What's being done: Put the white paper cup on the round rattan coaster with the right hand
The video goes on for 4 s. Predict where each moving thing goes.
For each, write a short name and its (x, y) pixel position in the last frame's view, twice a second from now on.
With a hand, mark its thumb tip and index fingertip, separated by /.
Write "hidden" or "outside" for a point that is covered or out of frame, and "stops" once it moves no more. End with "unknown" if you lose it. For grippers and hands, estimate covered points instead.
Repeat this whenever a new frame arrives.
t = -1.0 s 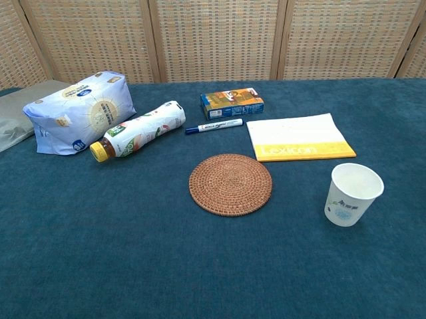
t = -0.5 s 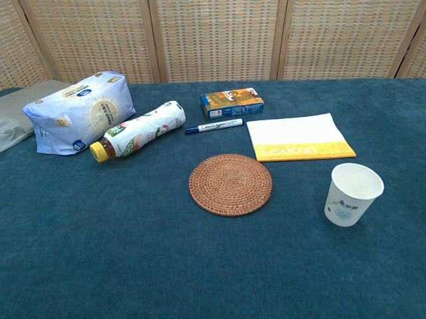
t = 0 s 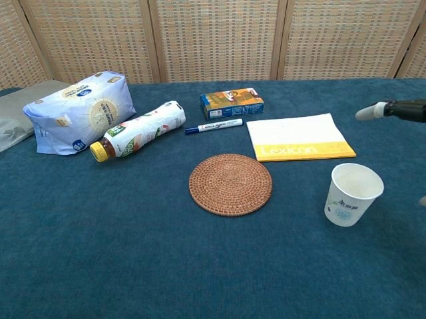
white paper cup: (351, 194) (351, 194) (341, 185) (303, 165) (259, 162) (233, 161) (228, 161) stops
right robot hand: (420, 201)/(357, 116) (373, 215)/(321, 154) (343, 199)/(314, 163) (301, 173)/(281, 145) (254, 168)/(239, 142) (233, 170)/(210, 127) outside outside outside

